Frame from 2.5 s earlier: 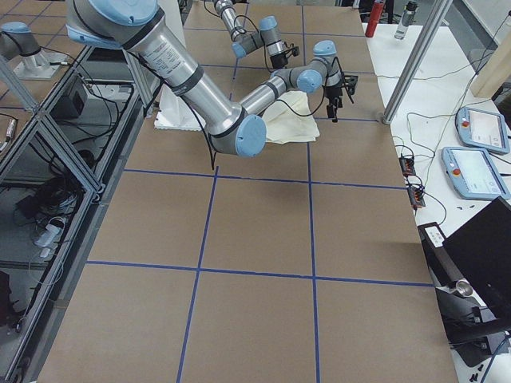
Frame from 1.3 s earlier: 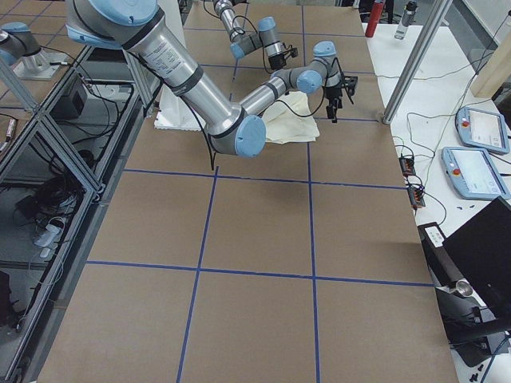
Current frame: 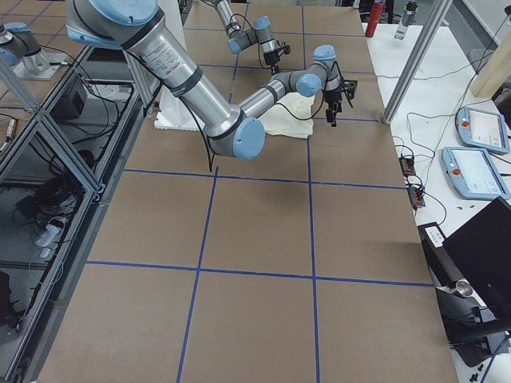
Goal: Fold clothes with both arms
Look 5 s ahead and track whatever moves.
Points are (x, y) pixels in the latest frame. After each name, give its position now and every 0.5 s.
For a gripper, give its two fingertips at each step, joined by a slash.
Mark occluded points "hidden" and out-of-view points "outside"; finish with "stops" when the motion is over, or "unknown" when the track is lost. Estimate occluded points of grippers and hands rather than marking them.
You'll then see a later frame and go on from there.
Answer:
robot's left gripper: (282, 89)/(281, 89) (281, 89)/(281, 89) (281, 90)/(280, 90) (283, 86)/(282, 89) (284, 83)/(283, 86) (279, 86)/(279, 90) (274, 90)/(273, 95) (278, 85)/(277, 90) (285, 60)/(282, 68) (297, 24)/(291, 34) outside
robot's right gripper: (339, 113)/(334, 126) (339, 114)/(335, 128) (339, 114)/(335, 128) (337, 114)/(333, 128) (336, 114)/(331, 129) (335, 115)/(331, 129) (335, 116)/(331, 130) (334, 115)/(330, 130) (331, 125)/(330, 141) (327, 155)/(333, 174) (315, 200)/(324, 224)

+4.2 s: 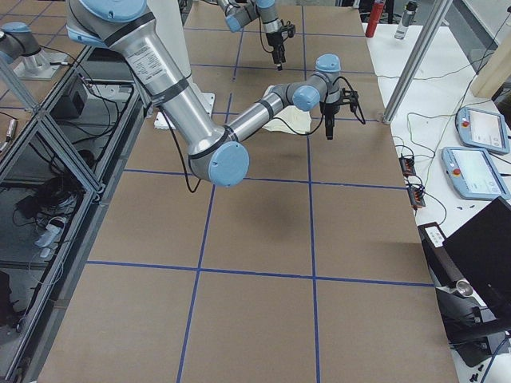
robot's left gripper: (288, 48)/(284, 56) (302, 10)/(295, 20) outside outside outside outside outside stops
robot's right gripper: (330, 132)/(332, 149) (324, 173)/(331, 194) (304, 214)/(313, 239) (271, 241)/(276, 269) (265, 239)/(268, 267) (261, 239)/(263, 267) (259, 245)/(257, 273) stops

